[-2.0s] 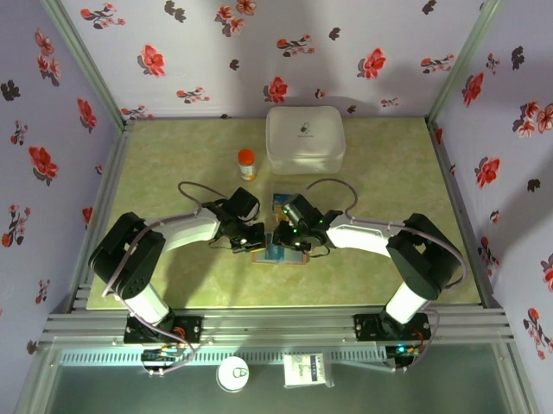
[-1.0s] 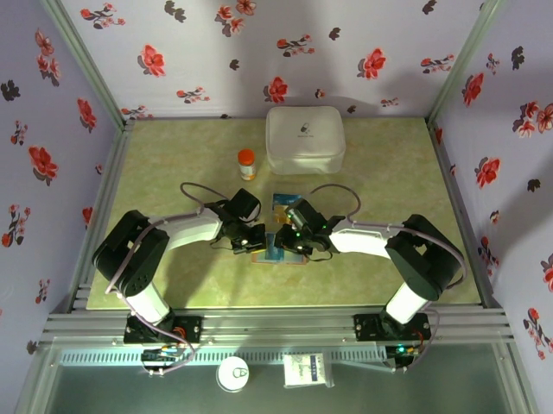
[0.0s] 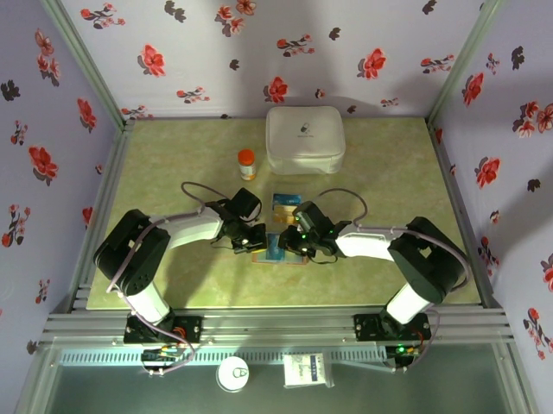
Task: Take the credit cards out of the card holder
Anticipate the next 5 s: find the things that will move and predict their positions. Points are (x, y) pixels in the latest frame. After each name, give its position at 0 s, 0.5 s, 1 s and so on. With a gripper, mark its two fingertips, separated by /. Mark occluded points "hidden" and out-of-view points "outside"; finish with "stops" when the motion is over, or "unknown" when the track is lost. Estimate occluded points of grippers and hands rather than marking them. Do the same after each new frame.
blue credit card: (276, 247) (276, 247) (276, 247) (283, 246) (288, 238) (296, 226) (299, 207) (294, 194) (289, 195) (288, 198) (288, 199)
robot's left gripper: (265, 249)/(265, 249) (264, 249)/(264, 249) (264, 249)/(264, 249) (264, 249)/(264, 249) (264, 247)/(264, 247) (260, 243)/(260, 243) (252, 243)/(252, 243) (246, 239)/(246, 239) stops
robot's right gripper: (281, 244)/(286, 246) (279, 244)/(282, 245) (281, 244)/(282, 244) (290, 242)/(290, 242) (294, 235)/(294, 235) (298, 221)/(298, 221) (304, 205)/(304, 205) (292, 190)/(292, 190) (289, 192)/(289, 192) (290, 196)/(291, 191) (289, 192)/(292, 188)

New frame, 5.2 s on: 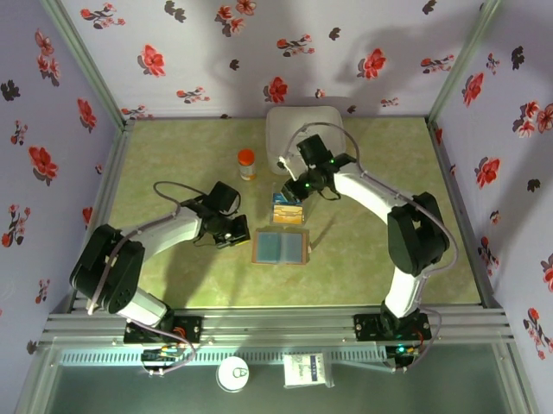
robot's left gripper: (247, 239)/(247, 239) (253, 241)/(253, 241) (255, 245)/(255, 245) (254, 248)/(254, 248) (254, 248)/(254, 248) (254, 249)/(254, 249) (253, 249)/(253, 249) (253, 249)/(253, 249) (256, 245)/(256, 245) (264, 243)/(265, 243) (264, 243)/(269, 241)
robot's right gripper: (285, 195)/(290, 191) (279, 211)/(283, 211) (276, 220)/(282, 220) (271, 233)/(280, 234) (267, 239)/(275, 240) (267, 242)/(275, 243) (269, 243)/(277, 245) (272, 244)/(279, 246) stops

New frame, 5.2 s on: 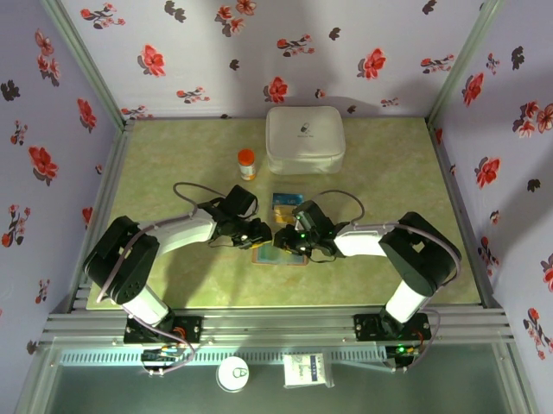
robot's left gripper: (263, 243)/(270, 240) (263, 246)/(270, 243) (266, 245)/(270, 243) (273, 235)/(277, 233) (285, 240)/(291, 238) (291, 237)/(301, 234) (280, 230)/(289, 227) (253, 240)/(260, 237) (252, 243)/(253, 243) (253, 248)/(253, 248) (255, 247)/(255, 247)
robot's right gripper: (275, 243)/(281, 245) (276, 242)/(281, 245) (275, 241)/(280, 244) (282, 232)/(289, 235) (299, 228)/(307, 231) (304, 230)/(313, 233) (299, 235)/(307, 238) (278, 241)/(285, 243) (270, 239)/(277, 242) (280, 248)/(287, 249) (281, 247)/(289, 248)

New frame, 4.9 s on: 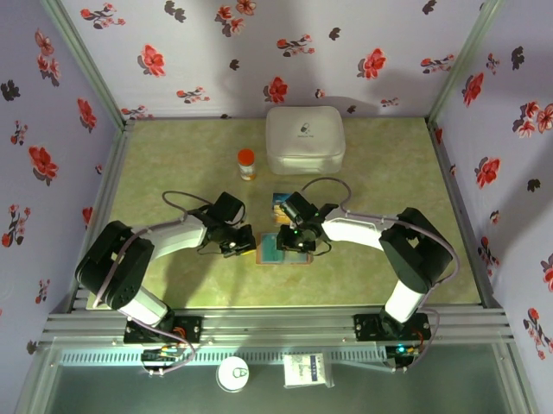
robot's left gripper: (254, 249)/(255, 249) (264, 244)/(264, 244) (263, 248)/(263, 248) (262, 248)/(262, 248) (262, 248)/(262, 248) (261, 247)/(261, 247) (267, 246)/(267, 246) (266, 248)/(266, 248) stops

